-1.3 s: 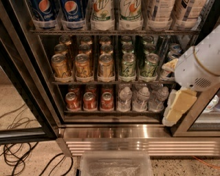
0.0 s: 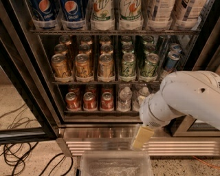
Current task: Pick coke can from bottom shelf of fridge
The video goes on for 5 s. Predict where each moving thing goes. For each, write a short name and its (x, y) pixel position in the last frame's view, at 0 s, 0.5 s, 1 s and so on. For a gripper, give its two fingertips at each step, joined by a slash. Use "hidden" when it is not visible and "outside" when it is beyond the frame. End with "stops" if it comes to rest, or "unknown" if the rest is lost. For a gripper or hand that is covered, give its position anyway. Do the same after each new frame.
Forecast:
robot gripper: (133, 149)/(138, 98) (125, 147)/(131, 98) (113, 145)/(125, 99) (101, 144)/(119, 101) (88, 142)/(114, 102) (79, 148)/(108, 109) (77, 152)/(107, 114) (77, 155)/(108, 118) (77, 154)/(111, 120) (80, 151)/(116, 122) (86, 143)/(118, 121)

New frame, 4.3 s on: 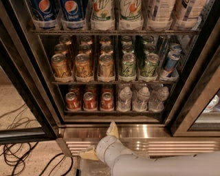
robot gripper: (78, 154)/(113, 121) (85, 145)/(119, 121) (90, 138)/(118, 121) (95, 131)/(117, 120) (93, 129)/(117, 117) (92, 127)/(117, 114) (95, 124)/(115, 113) (94, 121)/(114, 112) (94, 119)/(112, 111) (92, 119)/(113, 109) (86, 124)/(119, 107)

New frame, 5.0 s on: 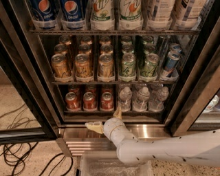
robot gripper: (86, 124)/(119, 107) (85, 128)/(119, 110) (85, 130)/(119, 112) (89, 124)/(116, 110) (90, 121)/(114, 108) (89, 119)/(113, 107) (90, 117)/(112, 106) (94, 114)/(114, 105) (96, 111)/(114, 103) (96, 109)/(115, 101) (97, 106)/(115, 100)

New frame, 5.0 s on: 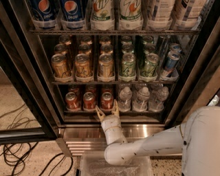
red coke can: (107, 101) (107, 101) (107, 101) (107, 101) (107, 100) (108, 100) (108, 99) (106, 101) (105, 103) (104, 106) (105, 109)
red coke can: (107, 93) (107, 93) (107, 93) (107, 93) (107, 93) (107, 93) (107, 93) (107, 96) (107, 98) (107, 100) (107, 101)
robot gripper: (97, 106)/(115, 100) (97, 103)/(115, 98) (98, 101)/(114, 97) (98, 100)/(115, 96) (99, 99)/(115, 96) (99, 99)/(116, 96) (100, 97)/(116, 95) (97, 101)/(113, 95) (96, 106)/(112, 98) (96, 110)/(111, 101) (96, 115)/(110, 103)

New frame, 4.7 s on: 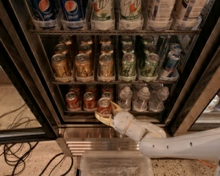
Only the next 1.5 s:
red coke can: (104, 107) (105, 110) (106, 113) (107, 114)
robot gripper: (95, 112)/(110, 101) (97, 117)/(110, 103) (99, 121)/(110, 106) (100, 124)/(109, 107)

